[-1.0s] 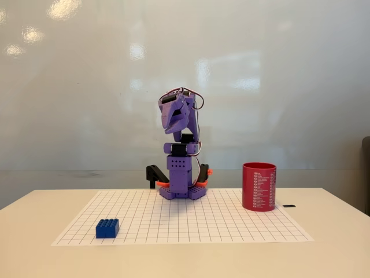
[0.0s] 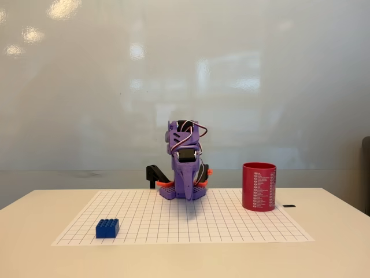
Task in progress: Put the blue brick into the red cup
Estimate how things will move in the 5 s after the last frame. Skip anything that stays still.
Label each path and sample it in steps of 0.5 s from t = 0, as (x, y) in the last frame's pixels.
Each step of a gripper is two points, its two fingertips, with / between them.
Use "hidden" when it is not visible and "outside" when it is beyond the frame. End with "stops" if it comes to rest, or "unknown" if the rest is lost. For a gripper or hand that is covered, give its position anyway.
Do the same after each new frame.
blue brick: (108, 228) (108, 228) (108, 228) (108, 228) (108, 228) (108, 228) (105, 218) (101, 200) (96, 182) (165, 144) (238, 113)
gripper: (190, 202)/(190, 202) (198, 176)/(198, 176) (182, 184)/(182, 184) (135, 201)/(135, 201) (130, 215)/(130, 215) (125, 215)/(114, 218) (121, 219)/(89, 236) (110, 230)/(104, 233) (101, 204)/(93, 204) (154, 126)/(152, 117) (254, 125)/(262, 118)

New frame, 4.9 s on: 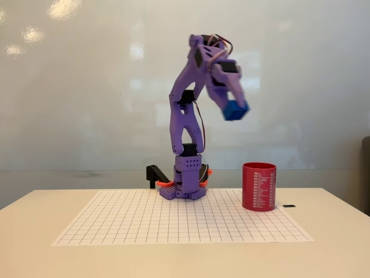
blue brick: (235, 110) (249, 126) (263, 141) (261, 148) hidden hidden hidden hidden hidden hidden hidden
gripper: (241, 122)/(249, 115) (272, 140)/(282, 136) (265, 152)/(277, 149) (258, 156)/(269, 153) (252, 153)/(289, 147) (255, 156)/(258, 155) (264, 171)/(264, 171) (188, 120)/(188, 120) (178, 87)/(178, 87) (177, 135)/(177, 135) (179, 202)/(179, 202)

